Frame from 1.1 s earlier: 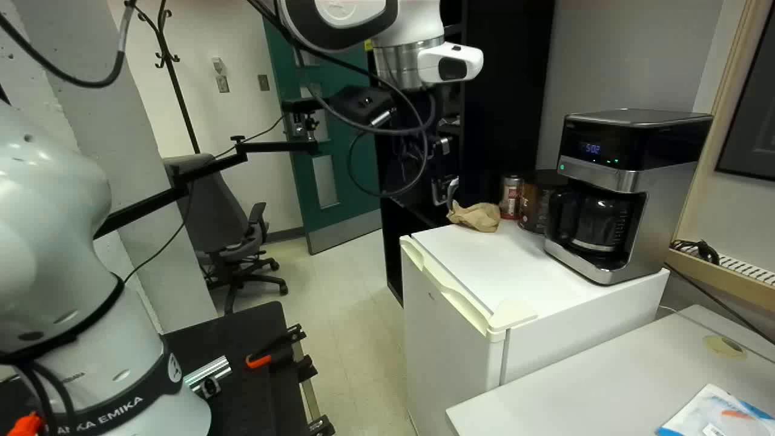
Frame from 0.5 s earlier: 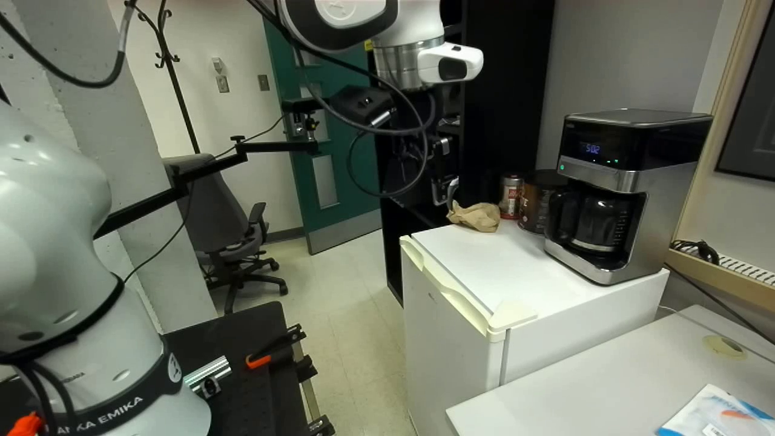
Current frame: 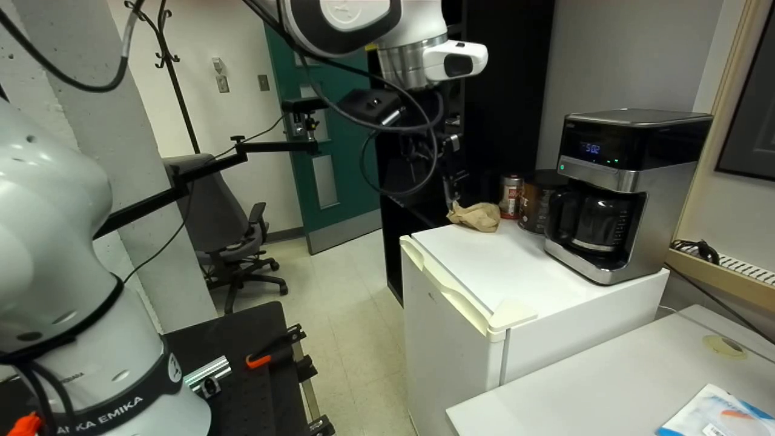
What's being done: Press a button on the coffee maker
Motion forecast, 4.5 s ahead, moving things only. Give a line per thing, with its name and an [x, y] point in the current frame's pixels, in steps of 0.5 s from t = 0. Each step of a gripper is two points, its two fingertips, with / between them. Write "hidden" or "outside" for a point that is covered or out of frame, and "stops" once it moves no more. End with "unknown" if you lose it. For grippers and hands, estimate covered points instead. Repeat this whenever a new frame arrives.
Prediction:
black two-finger gripper: [451, 206]/[409, 203] [512, 195]/[468, 198] [570, 173]/[534, 187] [585, 175]/[578, 180] [602, 172]/[596, 176] [609, 176]/[603, 180] [612, 175]/[607, 180] [614, 175]/[608, 178] [615, 175]/[609, 179] [606, 176]/[600, 180]

